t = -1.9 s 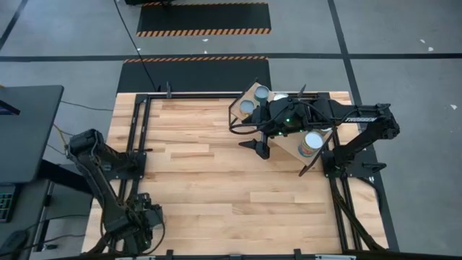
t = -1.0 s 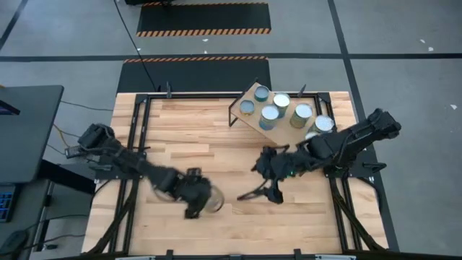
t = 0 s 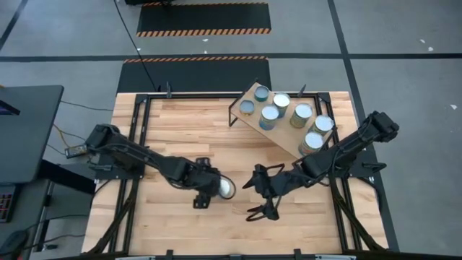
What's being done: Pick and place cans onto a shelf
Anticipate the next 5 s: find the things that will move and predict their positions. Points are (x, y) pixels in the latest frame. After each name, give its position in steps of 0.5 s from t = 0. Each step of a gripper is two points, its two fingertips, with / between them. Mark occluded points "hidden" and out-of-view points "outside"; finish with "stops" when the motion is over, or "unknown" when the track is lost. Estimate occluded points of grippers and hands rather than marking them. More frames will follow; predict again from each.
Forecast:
tin can with silver lid: (223, 188) (228, 188) (234, 187) (237, 186) (238, 184) (240, 182) (256, 162) (272, 142) (285, 127) (286, 129) (288, 132)
robot's left gripper: (213, 177)/(212, 195) (210, 174)/(213, 190) (216, 178)/(219, 195) (214, 178)/(217, 194) (214, 178)/(217, 194) (212, 180)/(215, 196) (217, 175)/(221, 191) (224, 172)/(229, 188) (226, 168)/(231, 185) stops
robot's right gripper: (248, 211)/(243, 188) (228, 208)/(226, 186) (233, 205)/(233, 184) (234, 201)/(232, 181) (234, 202)/(230, 185) (239, 199)/(234, 183) (264, 174)/(257, 156) (291, 143)/(286, 125) (290, 139)/(286, 123) (289, 139)/(287, 122) (288, 137)/(287, 117)

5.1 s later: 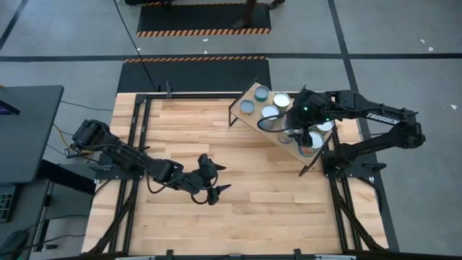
robot's left gripper: (226, 168)/(231, 185) (226, 164)/(232, 180) (227, 163)/(233, 179) (227, 163)/(233, 179) (228, 164)/(233, 181) (220, 154)/(222, 166) (204, 131)/(204, 132) (188, 140)/(188, 140) stops
robot's right gripper: (288, 137)/(287, 117) (291, 136)/(289, 118) (293, 138)/(291, 120) (292, 137)/(291, 119) (291, 133)/(291, 114) (285, 144)/(281, 127) (293, 165)/(289, 159) (306, 184)/(305, 183) (336, 177)/(335, 177) (337, 190)/(337, 190) (337, 203)/(337, 203)

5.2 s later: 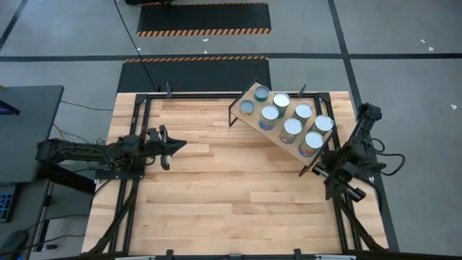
robot's left gripper: (187, 142)/(187, 143) (187, 142)/(187, 143) (187, 142)/(187, 143) (187, 144)/(187, 144) (187, 144)/(187, 145) (188, 151)/(188, 151) (184, 156)/(184, 156) (179, 156)/(179, 156) stops
robot's right gripper: (327, 200)/(327, 200) (323, 203)/(322, 203) (323, 204)/(323, 204) (317, 197)/(317, 197) stops

